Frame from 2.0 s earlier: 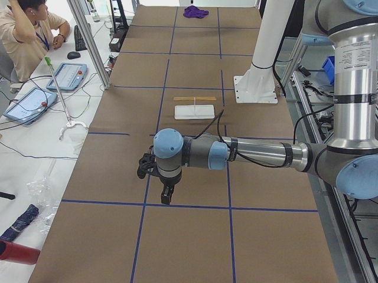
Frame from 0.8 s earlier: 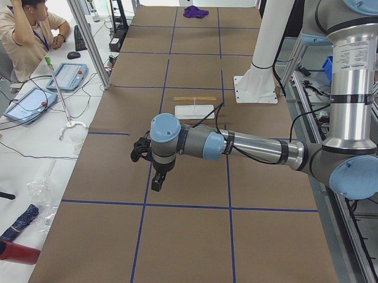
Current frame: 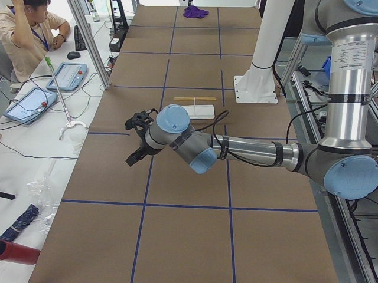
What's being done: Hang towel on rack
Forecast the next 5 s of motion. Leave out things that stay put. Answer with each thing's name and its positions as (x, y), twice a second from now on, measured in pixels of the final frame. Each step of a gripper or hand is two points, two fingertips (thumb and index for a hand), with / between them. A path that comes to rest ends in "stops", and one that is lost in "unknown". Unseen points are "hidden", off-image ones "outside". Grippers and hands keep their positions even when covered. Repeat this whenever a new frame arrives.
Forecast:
purple towel: (196, 12) (196, 12) (196, 12) (196, 12) (196, 12) (195, 13) (191, 13) (185, 19) (179, 31) (175, 43) (180, 54)
hand on the left: (22, 4)/(21, 0) (26, 10)/(23, 6) (32, 18)/(29, 14) (42, 30)/(42, 28) (52, 42)/(55, 42) stops
robot's left gripper: (132, 162)/(149, 150) (130, 159)/(148, 147) (129, 158)/(147, 146) (129, 156)/(147, 145) (129, 156)/(147, 145) (129, 156)/(147, 145) (129, 154)/(147, 143) (128, 148)/(146, 137) (127, 138)/(141, 124) (134, 106)/(142, 91) (153, 84)/(153, 72)
robot's right gripper: (189, 6)/(184, 1) (193, 12)/(188, 7) (202, 15)/(198, 12) (206, 16)/(203, 12) (206, 15)/(204, 13) (204, 13)/(204, 13) (195, 7)/(195, 7) (184, 3)/(184, 3) (176, 10)/(176, 10) (175, 26)/(174, 26) (179, 37)/(178, 37)

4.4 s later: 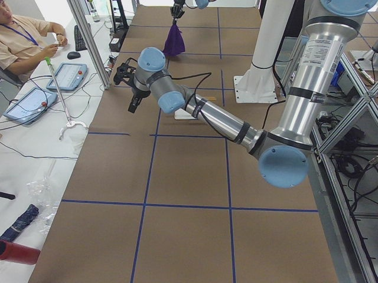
purple towel: (174, 41) (179, 52) (184, 63) (188, 72) (189, 72) (189, 72) (189, 72) (189, 77) (189, 83) (189, 90) (188, 99)
hand on the left: (54, 45)/(58, 44) (53, 44)/(58, 44) (52, 43)/(57, 43) (49, 41)/(54, 41) (33, 33)/(36, 31) (18, 25)/(18, 22) (4, 17)/(1, 13) stops
robot's left gripper: (131, 114)/(140, 99) (149, 87)/(150, 74) (162, 77)/(159, 66) (173, 75)/(168, 66) (184, 72)/(178, 64) (189, 69)/(184, 62) (184, 66)/(184, 66) (184, 66)/(184, 66) (185, 68)/(185, 68) (185, 86)/(185, 86) (179, 114)/(179, 113)
robot's right gripper: (174, 23)/(174, 23) (178, 36)/(177, 36) (183, 42)/(183, 42) (187, 43)/(187, 43) (189, 42)/(189, 42) (189, 42)/(189, 42) (189, 42)/(189, 42) (190, 42)/(189, 42) (194, 40)/(187, 39) (186, 38)/(180, 33) (182, 28)/(175, 22)

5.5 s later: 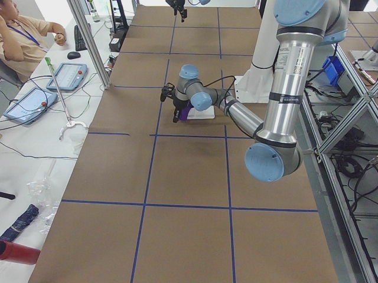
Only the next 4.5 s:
hand on the left: (4, 18)/(1, 14) (4, 18)/(1, 14) (4, 18)/(1, 14) (4, 18)/(1, 14) (4, 19)/(1, 14) (18, 25)/(18, 22) (33, 31)/(34, 30) (47, 37)/(50, 37) (51, 40)/(55, 41) (54, 43)/(58, 43)
robot's left gripper: (175, 122)/(176, 118) (162, 129)/(169, 118) (151, 167)/(160, 152) (159, 195)/(165, 176) (164, 199)/(169, 179) (167, 201)/(172, 180) (167, 199)/(174, 179) (163, 193)/(171, 174) (165, 195)/(172, 176) (165, 196)/(173, 176)
robot's right gripper: (183, 22)/(176, 16) (185, 12)/(180, 5) (191, 5)/outside (194, 5)/(194, 0) stops

